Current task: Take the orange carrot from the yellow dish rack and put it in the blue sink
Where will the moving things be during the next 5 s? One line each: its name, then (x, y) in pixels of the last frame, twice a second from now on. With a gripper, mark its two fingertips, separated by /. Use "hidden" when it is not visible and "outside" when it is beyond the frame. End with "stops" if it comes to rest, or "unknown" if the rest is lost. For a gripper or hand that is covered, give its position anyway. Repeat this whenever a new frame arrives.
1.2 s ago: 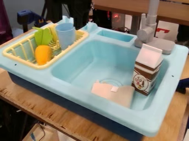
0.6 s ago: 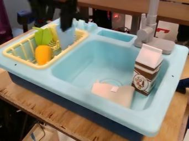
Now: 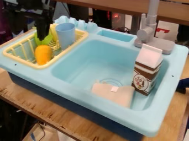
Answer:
orange toy carrot: (43, 46) (42, 46) (42, 46) (43, 46) (43, 43) (39, 31) (50, 13) (79, 19) (95, 37) (105, 51) (102, 55)
black robot gripper: (17, 34)/(41, 40) (21, 44)/(44, 48) (25, 54)/(47, 55) (33, 61)/(50, 60) (37, 57)/(50, 56) (32, 37)/(45, 37) (45, 17)/(58, 15) (81, 27)/(93, 21) (101, 47)/(113, 41) (111, 62)/(122, 56) (107, 66)/(118, 61)

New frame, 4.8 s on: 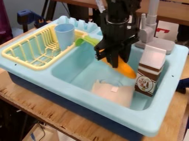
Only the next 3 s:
orange toy carrot: (108, 57) (97, 55) (97, 62) stops
black robot gripper: (115, 68)/(125, 62) (99, 66)/(111, 60) (97, 70)/(115, 63) (81, 59)/(103, 52) (61, 46)/(92, 52) (60, 40)/(85, 49) (59, 37)/(82, 47)

